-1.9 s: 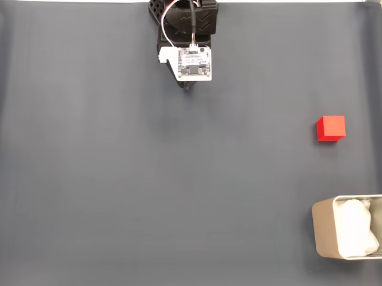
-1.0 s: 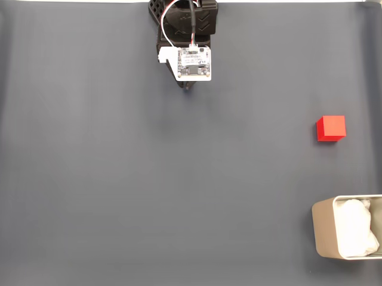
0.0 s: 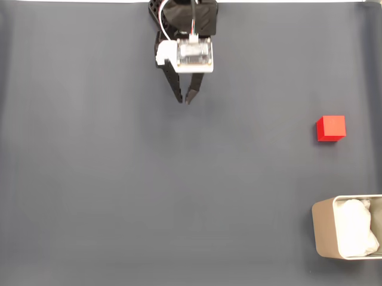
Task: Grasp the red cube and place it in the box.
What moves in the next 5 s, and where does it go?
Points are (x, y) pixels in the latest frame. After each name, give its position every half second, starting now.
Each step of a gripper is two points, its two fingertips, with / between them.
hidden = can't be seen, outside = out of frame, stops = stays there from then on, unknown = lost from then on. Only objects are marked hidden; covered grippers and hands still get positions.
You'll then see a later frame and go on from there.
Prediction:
gripper: (197, 96)/(197, 96) (206, 103)/(206, 103) (208, 112)/(208, 112) (216, 130)/(217, 130) (264, 127)/(265, 127) (307, 109)/(308, 108) (336, 97)/(347, 89) (342, 100)/(374, 76) (331, 111)/(368, 83) (326, 127)/(364, 100) (323, 131)/(359, 104)

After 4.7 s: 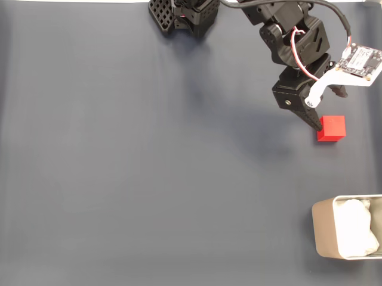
red cube: (331, 128) (331, 128) (331, 128) (331, 128) (331, 128) (331, 128) (331, 128) (330, 128) (330, 127) (329, 122) (328, 118)
gripper: (327, 129)/(364, 102) (326, 135)/(360, 108) (338, 145)/(373, 117) (347, 137)/(380, 108) (348, 134)/(381, 106) (340, 141)/(374, 113) (341, 139)/(374, 112) (333, 141)/(365, 114) (334, 140)/(366, 114) (339, 135)/(372, 108) (331, 129)/(362, 102)

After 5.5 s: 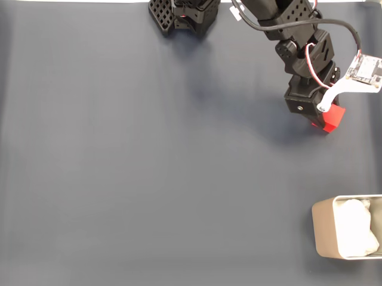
red cube: (329, 118) (326, 120) (325, 123) (340, 148) (355, 173) (367, 197) (368, 216) (366, 220) (365, 220) (359, 225) (351, 235)
gripper: (329, 127)/(349, 110) (326, 129)/(337, 119) (325, 132)/(337, 122) (339, 153)/(356, 144) (356, 175)/(376, 167) (365, 212)/outside (365, 228)/outside (362, 230)/(381, 224) (359, 229)/(378, 222) (362, 230)/outside (361, 227)/outside

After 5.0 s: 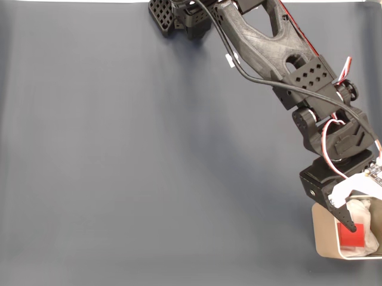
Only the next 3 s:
gripper: (361, 227)/outside (363, 229)/outside (361, 236)/(364, 235) (275, 210)/(275, 210) (204, 126)/(204, 126) (194, 92)/(194, 92) (191, 75)/(191, 75)

